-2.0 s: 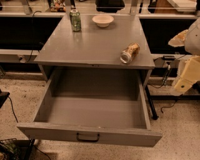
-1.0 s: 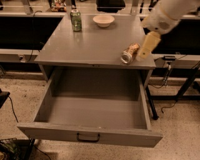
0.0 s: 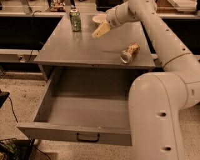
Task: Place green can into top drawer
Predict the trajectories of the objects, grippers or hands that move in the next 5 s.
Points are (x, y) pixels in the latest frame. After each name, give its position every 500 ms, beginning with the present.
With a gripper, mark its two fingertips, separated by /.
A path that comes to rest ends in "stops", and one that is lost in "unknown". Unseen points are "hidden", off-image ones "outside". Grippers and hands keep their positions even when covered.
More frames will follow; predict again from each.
robot gripper with yellow fingers: (93, 36)/(99, 16) (88, 28)/(95, 14) (82, 27)/(90, 14) (75, 26)/(85, 12) (73, 23)/(86, 9) (70, 21)/(84, 8) (64, 20)/(79, 8) (62, 24)/(75, 10) (61, 24)/(75, 10) (61, 24)/(75, 10) (62, 21)/(73, 11)

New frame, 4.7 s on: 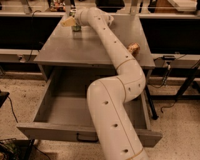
green can: (75, 21) (72, 21) (69, 20) (67, 18) (64, 15) (71, 19) (77, 22) (80, 25) (74, 28) (73, 22) (71, 16)
robot gripper with yellow fingers: (61, 24)/(75, 10) (63, 20)/(72, 12) (62, 17)/(70, 10) (60, 15)/(67, 7) (58, 13)/(65, 4) (64, 17)/(71, 7) (71, 20)/(76, 10) (73, 24)/(78, 12) (68, 26)/(72, 14) (68, 20)/(71, 7) (67, 14)/(71, 3)

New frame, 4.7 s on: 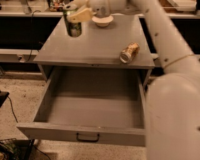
green can: (72, 21) (70, 13) (68, 6) (65, 5) (73, 28) (73, 59) (76, 74) (82, 83) (89, 93) (95, 102) (96, 105)
robot gripper with yellow fingers: (67, 18)/(71, 4) (67, 12)/(72, 3) (66, 5)/(73, 1) (63, 3)/(72, 0) (69, 30)/(81, 8) (69, 62)/(78, 41) (73, 78)/(78, 59) (78, 87)/(81, 69) (86, 96)/(87, 80) (92, 104)/(94, 89) (94, 108)/(95, 92)

